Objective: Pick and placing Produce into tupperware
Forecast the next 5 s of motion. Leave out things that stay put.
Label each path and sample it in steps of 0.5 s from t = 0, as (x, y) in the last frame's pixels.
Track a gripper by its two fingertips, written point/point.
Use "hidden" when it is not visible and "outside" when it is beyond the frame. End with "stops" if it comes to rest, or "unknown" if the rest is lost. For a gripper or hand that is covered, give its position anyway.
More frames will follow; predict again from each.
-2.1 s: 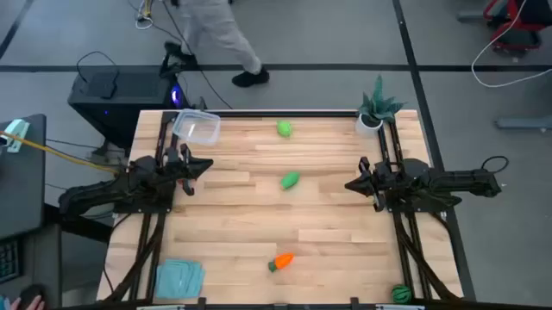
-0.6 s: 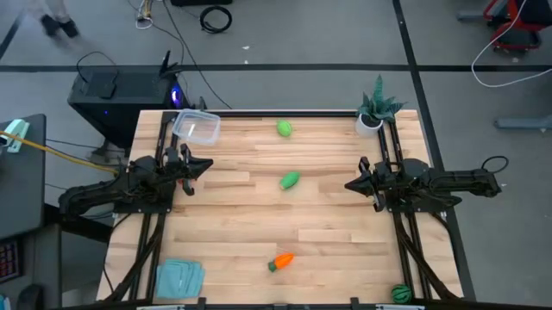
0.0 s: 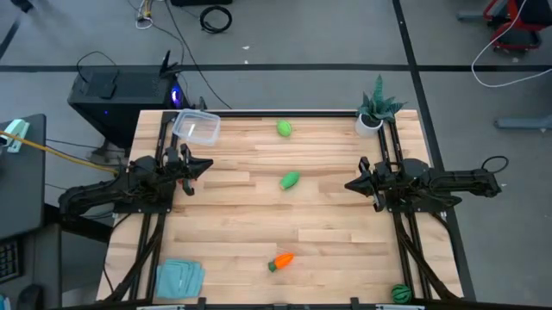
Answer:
robot's right gripper: (344, 186)/(344, 186) (344, 185)/(344, 184) (344, 183)/(344, 183) (345, 185)/(345, 185) (347, 174)/(347, 173) (313, 184)/(313, 184) (302, 186)/(302, 186) (292, 188)/(288, 178) (290, 185)/(284, 170) stops

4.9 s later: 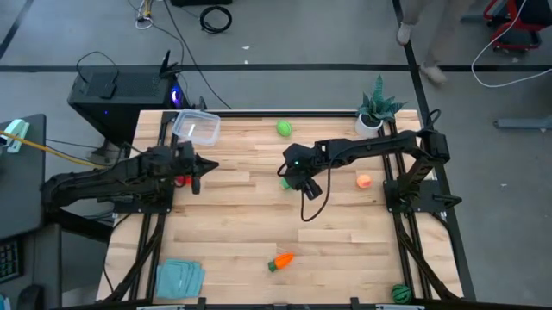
robot's left gripper: (219, 165)/(219, 165) (227, 167)/(227, 167) (235, 171)/(235, 173) stops

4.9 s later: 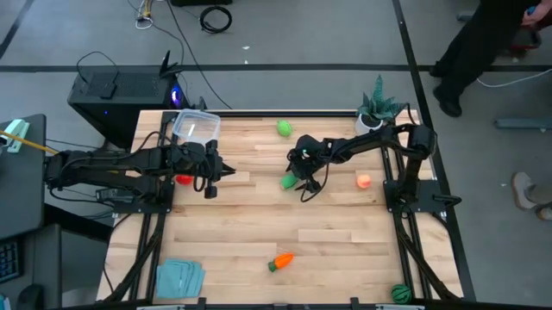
green toy cucumber: (290, 180) (290, 180) (289, 181) (284, 178) (278, 173) (272, 168) stops
robot's left gripper: (235, 171)/(235, 173) (235, 171)/(235, 173) (235, 171)/(235, 172) (235, 171)/(235, 173) (235, 171)/(235, 173) (237, 170)/(237, 172) (238, 159)/(239, 169) (239, 150)/(244, 166) (253, 161)/(254, 179) (262, 164)/(260, 182) (264, 167)/(259, 180)
robot's right gripper: (295, 190)/(286, 172) (292, 187)/(285, 172) (290, 188)/(286, 178) (284, 186)/(282, 177) (277, 179)/(276, 169) (270, 174)/(269, 163) stops

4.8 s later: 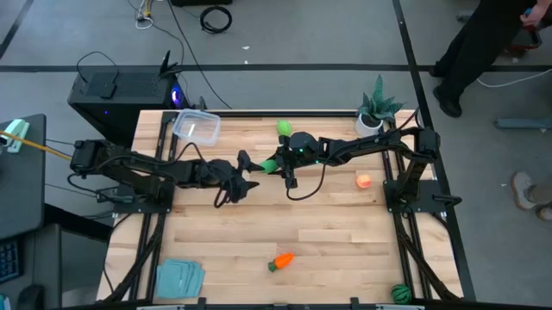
green toy cucumber: (269, 166) (269, 166) (268, 166) (268, 166) (268, 166) (268, 164) (268, 161) (258, 145) (229, 119) (206, 105) (201, 108)
robot's left gripper: (264, 169)/(259, 183) (269, 163)/(264, 175) (269, 164)/(264, 174) (267, 162)/(265, 170) (267, 162)/(265, 170) (267, 162)/(264, 169) (264, 157)/(263, 164) (255, 143)/(255, 151) (227, 116)/(231, 122) (196, 106)/(205, 110) (197, 111)/(208, 113)
robot's right gripper: (268, 172)/(267, 161) (268, 172)/(267, 161) (268, 172)/(267, 161) (268, 172)/(267, 161) (268, 173)/(267, 161) (268, 173)/(267, 159) (277, 169)/(275, 155) (291, 159)/(291, 143) (298, 160)/(298, 144) stops

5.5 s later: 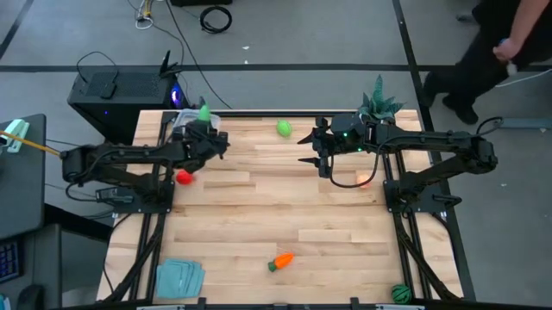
green toy cucumber: (204, 116) hidden hidden hidden hidden hidden hidden hidden hidden hidden (196, 137)
robot's left gripper: (199, 121)/(209, 122) (183, 129)/(193, 128) (178, 128)/(188, 127) (183, 129)/(194, 129) (183, 129)/(195, 129) (183, 129)/(194, 129) (182, 129)/(195, 129) (184, 129)/(198, 131) (197, 129)/(210, 135) (215, 148)/(225, 158) (222, 175)/(227, 187)
robot's right gripper: (298, 160)/(298, 144) (298, 160)/(298, 144) (298, 160)/(298, 144) (298, 160)/(298, 144) (298, 160)/(298, 144) (298, 160)/(298, 144) (298, 160)/(298, 144) (298, 160)/(298, 144) (310, 177)/(311, 163) (323, 174)/(331, 163) (321, 184)/(324, 170)

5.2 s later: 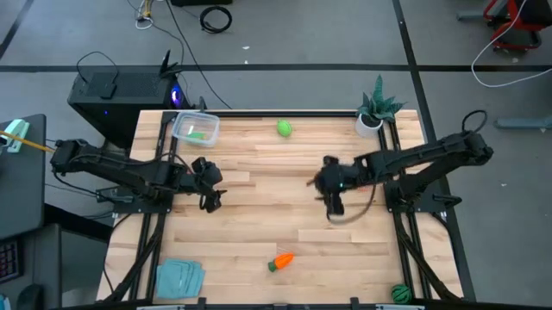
orange toy carrot: (281, 262) (281, 262) (281, 262) (280, 262) (279, 262) (275, 253) (269, 239) (264, 219) (262, 201) stops
robot's left gripper: (222, 178)/(226, 191) (224, 184)/(227, 197) (227, 188)/(229, 201) (227, 188)/(230, 201) (228, 188)/(230, 201) (228, 188)/(230, 201) (228, 189)/(230, 200) (234, 189)/(235, 201) (243, 191)/(243, 203) (248, 195)/(249, 206) (251, 195)/(252, 206)
robot's right gripper: (315, 200)/(314, 185) (299, 237)/(294, 222) (292, 260)/(286, 245) (286, 264)/(281, 249) (285, 266)/(279, 252) (283, 263)/(280, 257) (278, 256)/(275, 248) (268, 212)/(267, 205) (267, 203)/(266, 195) stops

